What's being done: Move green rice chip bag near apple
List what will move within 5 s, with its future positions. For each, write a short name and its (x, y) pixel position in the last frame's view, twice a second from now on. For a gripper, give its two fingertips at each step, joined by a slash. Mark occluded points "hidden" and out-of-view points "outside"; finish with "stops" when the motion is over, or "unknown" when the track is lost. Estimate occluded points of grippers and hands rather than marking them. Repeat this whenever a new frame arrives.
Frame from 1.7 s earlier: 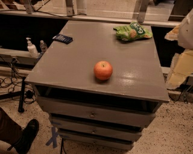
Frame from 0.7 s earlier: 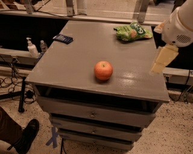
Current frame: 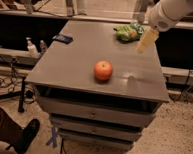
green rice chip bag: (133, 32) (133, 32) (133, 32) (133, 32) (133, 32) (133, 32) (132, 32) (132, 32) (134, 31) (137, 32) (139, 38)
robot gripper: (138, 52)/(145, 15) (136, 51)/(144, 14) (128, 47)/(138, 15) (120, 44)/(132, 16) (117, 44)/(129, 18) (115, 43)/(127, 20) (116, 40)/(125, 24) (119, 37)/(124, 27) (123, 34)/(128, 25) (128, 36)/(132, 26) (131, 42)/(135, 31)

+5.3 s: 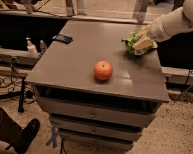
green rice chip bag: (139, 43) (139, 48) (139, 52) (136, 54) (133, 57) (131, 58) stops
robot gripper: (133, 47)/(137, 35) (135, 52)/(138, 40) (137, 57)/(138, 45) (133, 59)/(136, 47) (129, 62)/(131, 49) (128, 64)/(130, 51) (127, 66)/(128, 53) (127, 66)/(128, 49) (129, 73)/(130, 43) (131, 77)/(133, 38) (141, 72)/(147, 34)

